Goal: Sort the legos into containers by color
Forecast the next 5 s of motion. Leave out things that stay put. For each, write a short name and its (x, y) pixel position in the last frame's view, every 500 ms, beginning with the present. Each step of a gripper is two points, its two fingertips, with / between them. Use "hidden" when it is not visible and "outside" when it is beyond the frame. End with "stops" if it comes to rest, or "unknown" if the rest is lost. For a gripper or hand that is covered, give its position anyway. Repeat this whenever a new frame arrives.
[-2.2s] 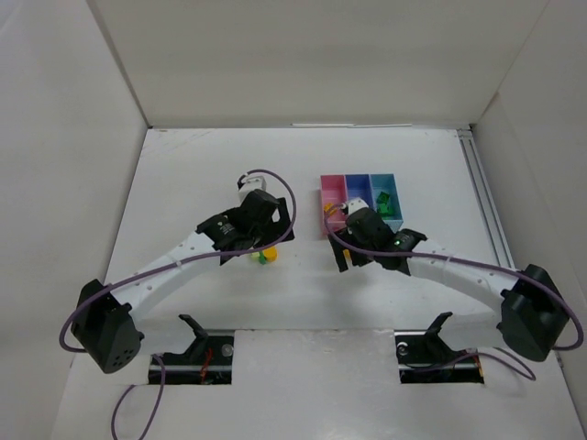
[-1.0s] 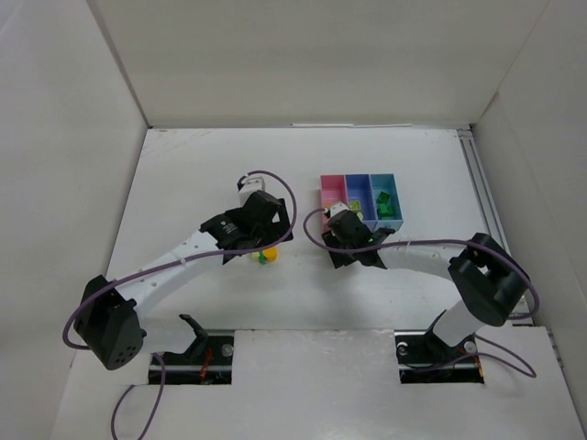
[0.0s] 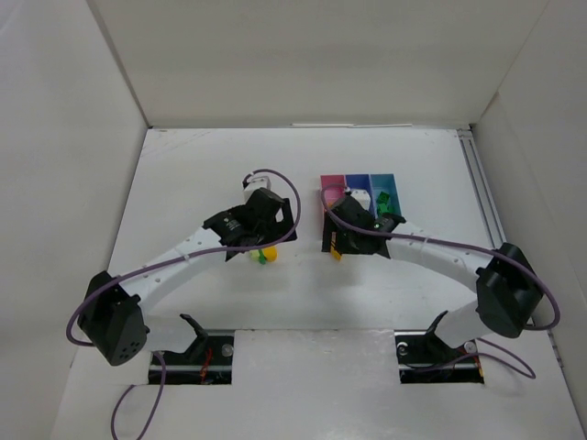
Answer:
flat orange lego brick: (336, 249) (335, 250) (335, 251) (339, 248) (342, 244) (329, 230) (317, 225) hidden hidden (314, 227) (316, 236)
robot's left gripper: (259, 238)/(292, 232) (259, 237)/(292, 231) (256, 240)/(290, 235) (255, 240)/(289, 235) (268, 239)/(300, 240) (296, 227)/(324, 233) (303, 224)/(330, 230) (306, 219)/(324, 220) (305, 219)/(322, 219) (307, 218)/(317, 218) (313, 233)/(321, 235)
robot's right gripper: (326, 245)/(353, 247) (333, 239)/(355, 249) (335, 240)/(352, 249) (344, 241)/(354, 246) (342, 232)/(352, 236) (326, 216)/(335, 221) (317, 211)/(326, 216) (311, 207)/(319, 213) (308, 208)/(316, 214) (308, 206)/(316, 212) (329, 190)/(336, 197)

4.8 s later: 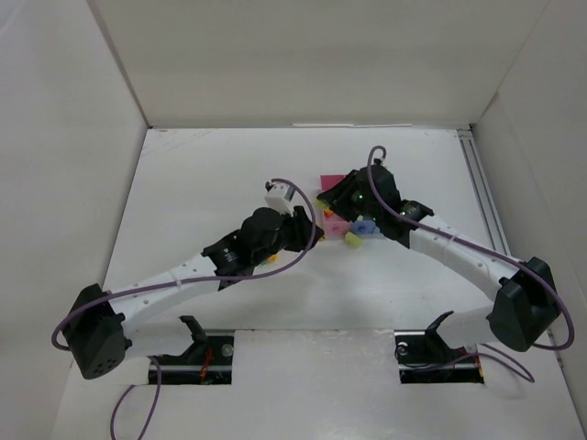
flat orange lego brick: (316, 236) hidden hidden hidden hidden hidden hidden hidden hidden hidden (327, 184)
lime green curved lego brick: (322, 203) (337, 197) hidden hidden hidden hidden hidden hidden (357, 203) (360, 207) (360, 207)
robot's left gripper: (312, 228)/(321, 229) (301, 226)/(311, 227) (290, 198)/(300, 197) (295, 191)/(305, 190) (297, 180)/(307, 179) (299, 180)/(309, 179) (299, 178)/(308, 177) (296, 178)/(305, 177) (296, 178)/(305, 177) (299, 179)/(308, 178) (315, 179)/(324, 179)
robot's right gripper: (319, 196)/(326, 203) (335, 190)/(343, 196) (359, 189)/(367, 195) (374, 193)/(384, 199) (383, 189)/(392, 194) (381, 190)/(391, 195) (363, 188)/(373, 191) (361, 189)/(371, 192) (354, 188)/(374, 194) (356, 176)/(384, 186) (380, 184)/(409, 196)

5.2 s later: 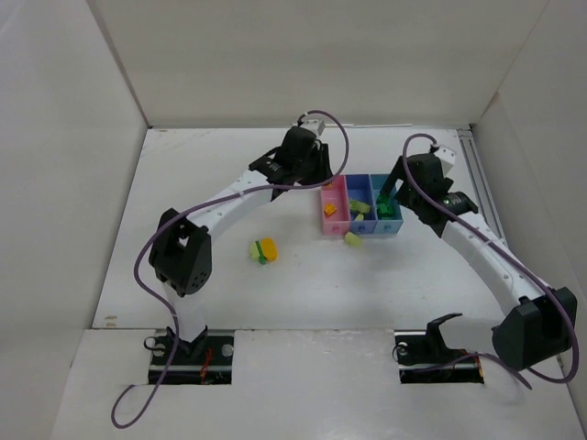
flat orange lego brick: (327, 184) (337, 198) (334, 201) (330, 203) stops
lime green sloped lego brick: (353, 239) (353, 239) (353, 239) (353, 239) hidden hidden hidden hidden (361, 207) stops
robot's left gripper: (322, 177)/(331, 177) (327, 186)/(341, 187) (314, 189)/(343, 191) (268, 195)/(301, 192) (254, 199)/(287, 192) (248, 202)/(282, 194) (242, 210)/(275, 201) (237, 233)/(269, 222) (237, 244)/(269, 233) (240, 262)/(258, 243) (247, 259)/(255, 236)
robot's right gripper: (389, 185)/(418, 199) (400, 191)/(428, 206) (368, 217)/(399, 219) (340, 253)/(367, 241) (339, 249)/(362, 238) (345, 246)/(349, 244) (343, 210)/(347, 208) (357, 195)/(362, 194) (349, 199)/(374, 194) (351, 202)/(378, 198) (352, 205)/(378, 201)

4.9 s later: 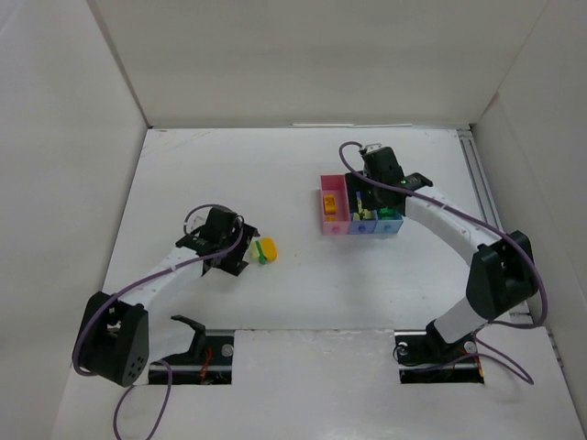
rounded yellow lego brick: (269, 249) (269, 249) (269, 248) (272, 244) (273, 242) (273, 242) (273, 242) (274, 241) (277, 240) (288, 217) (303, 186)
thin dark green lego plate: (260, 252) (260, 252) (261, 251) (263, 246) (264, 242) (264, 242) (264, 242) (265, 241) (268, 238) (280, 214) (295, 180)
lime green rounded lego brick: (255, 250) (255, 250) (255, 249) (257, 244) (259, 240) (259, 240) (259, 240) (260, 239) (263, 235) (275, 210) (290, 177)
robot's left gripper: (246, 261)/(257, 235) (251, 261)/(255, 238) (251, 266)/(252, 244) (258, 254)/(258, 237) (251, 253)/(254, 227) (254, 253)/(257, 227) (258, 249)/(262, 225) (258, 250)/(261, 232) (263, 245)/(266, 231) (277, 210)/(286, 198) (290, 170)/(298, 158)
robot's right gripper: (352, 205)/(378, 201) (352, 205)/(379, 201) (350, 212)/(376, 207) (350, 213)/(376, 208) (349, 213)/(374, 208) (350, 213)/(375, 207) (351, 213)/(377, 207) (351, 213)/(377, 208) (351, 213)/(377, 208) (341, 211)/(363, 198) (315, 212)/(332, 192)

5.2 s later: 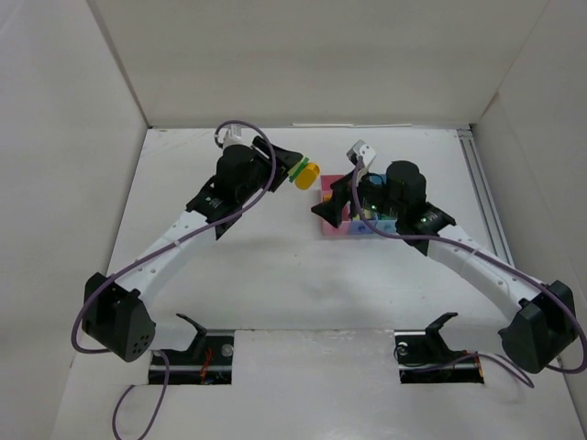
rounded yellow lego brick: (307, 176) (310, 177) (313, 178) (323, 192) (339, 196) (344, 189) (340, 191) (336, 199) (336, 208) stops
thin dark green lego plate: (299, 170) (303, 169) (301, 166) (290, 167) (276, 172) (268, 183) (265, 188) (266, 190) (267, 190) (277, 183) (298, 173)
lime green rounded lego brick: (294, 167) (298, 167) (297, 163) (286, 163) (272, 169) (264, 180) (262, 185) (263, 187) (264, 188) (274, 180) (295, 170)
robot's left gripper: (292, 167)/(300, 156) (297, 167)/(305, 157) (297, 162)/(304, 153) (280, 160)/(287, 150) (269, 169)/(277, 159) (258, 183)/(268, 173) (257, 186)/(268, 177) (258, 187)/(269, 178) (260, 188)/(271, 179) (267, 177)/(278, 170) (290, 165)/(298, 159)
robot's right gripper: (311, 207)/(328, 186) (303, 190)/(318, 171) (306, 180)/(313, 172) (320, 206)/(325, 198) (336, 202)/(343, 196) (343, 190)/(352, 186) (337, 193)/(347, 190) (331, 201)/(341, 198) (327, 202)/(343, 197) (312, 196)/(329, 183) (295, 191)/(308, 172)

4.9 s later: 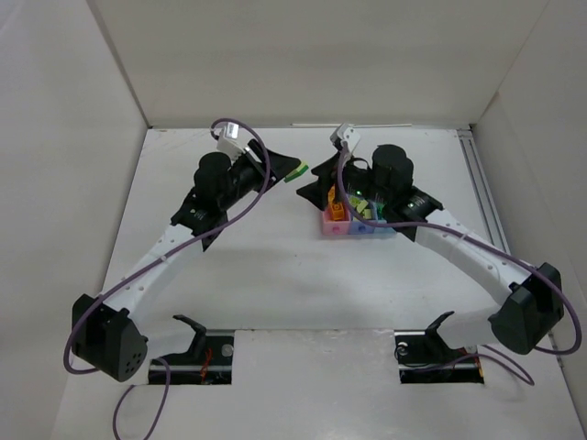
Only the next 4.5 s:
thin dark green lego plate: (297, 173) (302, 172) (300, 173) (299, 173) (300, 175) (312, 184) (321, 197) (320, 228) (317, 229) (328, 227)
lime green rounded lego brick: (294, 170) (299, 168) (297, 169) (296, 169) (298, 171) (312, 179) (319, 191) (317, 220) (314, 220) (303, 211)
robot's left gripper: (289, 166)/(297, 160) (295, 167)/(302, 161) (293, 165)/(300, 159) (292, 165)/(299, 159) (289, 166)/(297, 160) (277, 159)/(283, 154) (290, 181)/(310, 191) (305, 206)/(311, 230) (313, 211)/(316, 229) (314, 212)/(316, 219)
robot's right gripper: (296, 190)/(310, 171) (291, 177)/(301, 165) (290, 176)/(302, 163) (290, 177)/(302, 164) (292, 178)/(299, 171) (309, 189)/(316, 181) (317, 198)/(320, 190) (320, 229)/(320, 223) stops

